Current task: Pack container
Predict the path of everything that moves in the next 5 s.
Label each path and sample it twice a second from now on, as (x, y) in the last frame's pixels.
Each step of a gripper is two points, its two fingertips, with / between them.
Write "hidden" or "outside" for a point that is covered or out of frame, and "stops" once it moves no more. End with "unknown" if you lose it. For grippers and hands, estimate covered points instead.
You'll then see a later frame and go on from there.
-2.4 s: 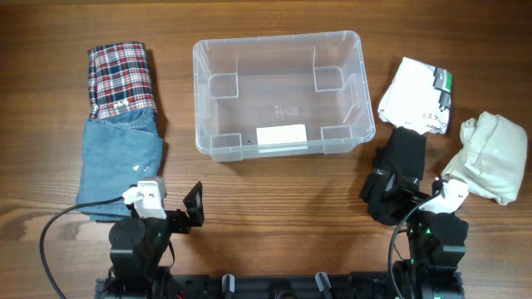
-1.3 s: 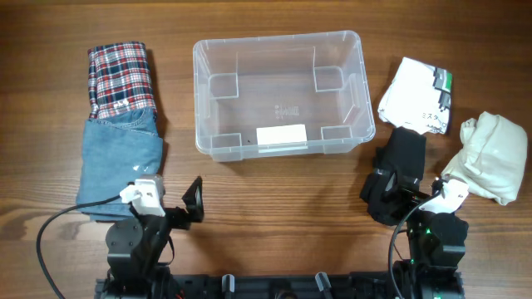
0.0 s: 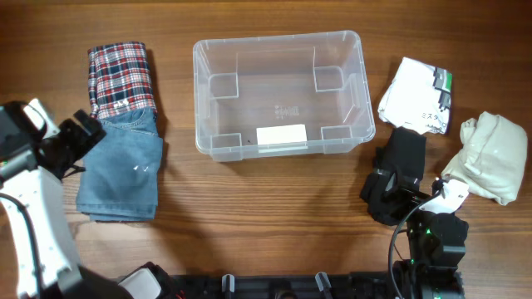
folded blue jeans: (121, 164) (121, 164) (125, 160) (150, 106) (282, 72) (298, 87) (312, 99) stops
folded plaid garment: (122, 86) (122, 86) (124, 86) (124, 86) (124, 86) (124, 86) (124, 86) (124, 86) (124, 87) (133, 92) (187, 91)
left gripper: (80, 112)/(101, 135) (87, 130)/(101, 145) (105, 153)/(101, 158) (130, 91)/(125, 98) (264, 56)/(259, 64) (279, 67)/(275, 75) (253, 73)/(253, 84) (101, 64)/(117, 84) (97, 80)/(110, 95) (123, 94)/(119, 100) (186, 89)/(181, 96)

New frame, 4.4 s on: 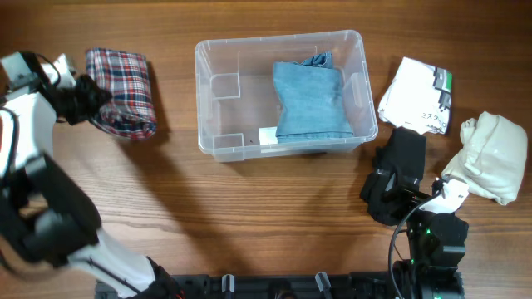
folded blue jeans: (312, 99) (312, 97) (313, 95) (311, 96) (306, 97) (302, 98) stops
folded plaid garment: (122, 92) (176, 91) (230, 91) (249, 91) (243, 91) (238, 91) stops
folded cream garment: (488, 158) (488, 158) (488, 158) (488, 158) (488, 158) (488, 158) (488, 158) (488, 158) (481, 152) (428, 88) (362, 53)
clear plastic bin: (286, 95) (286, 92) (285, 90) (282, 89) (276, 89) (270, 89) stops
left gripper: (111, 95)/(106, 100) (174, 90)/(169, 97) (237, 85)/(231, 93) (233, 79)/(234, 92) (184, 73)/(196, 94) (136, 67)/(159, 96) (116, 64)/(144, 96) stops
right gripper: (393, 173)/(384, 198) (393, 173)/(384, 198) (393, 173)/(384, 198) (397, 156)/(391, 180) (403, 128)/(404, 152) (408, 101)/(416, 123) (472, 114)/(486, 146) (515, 142)/(530, 170) (502, 150)/(514, 168) (446, 89)/(459, 114) (424, 55)/(438, 84)

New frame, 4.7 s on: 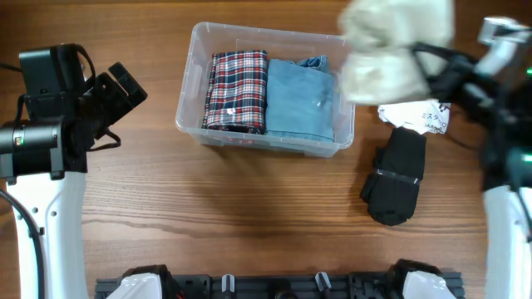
folded cream garment: (395, 48) (339, 57) (284, 65) (229, 74) stops
white printed t-shirt: (416, 96) (416, 96) (416, 96) (416, 96) (414, 95) (407, 88) (408, 74) (359, 85) (311, 95) (291, 99) (291, 99)
right gripper: (415, 47)/(429, 80) (430, 60)/(445, 87) (445, 72)/(461, 94) (460, 85)/(476, 101) (440, 101)/(447, 113) (424, 94)/(430, 105) (416, 61)/(424, 80) (396, 70)/(402, 90) (375, 80)/(380, 101) (417, 130)/(445, 164) (410, 154)/(417, 174)

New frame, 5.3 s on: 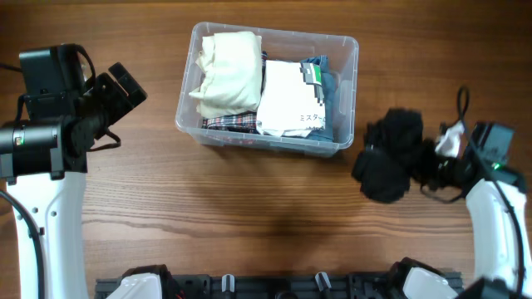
black taped garment: (389, 155) (307, 66) (310, 82) stops
left gripper: (116, 64)/(144, 96) (116, 64)/(144, 96) (116, 64)/(144, 96) (116, 64)/(144, 96) (116, 64)/(144, 96) (116, 64)/(144, 96) (116, 64)/(144, 96) (116, 64)/(144, 96) (120, 71)/(145, 105) (146, 113)/(159, 153) (196, 180)/(194, 209)
right gripper: (413, 149)/(411, 166) (326, 70)/(324, 86) (329, 38)/(339, 73) (328, 76)/(343, 112) (326, 113)/(347, 151) (352, 144)/(364, 183) (401, 164)/(392, 202) (388, 174)/(378, 206) stops

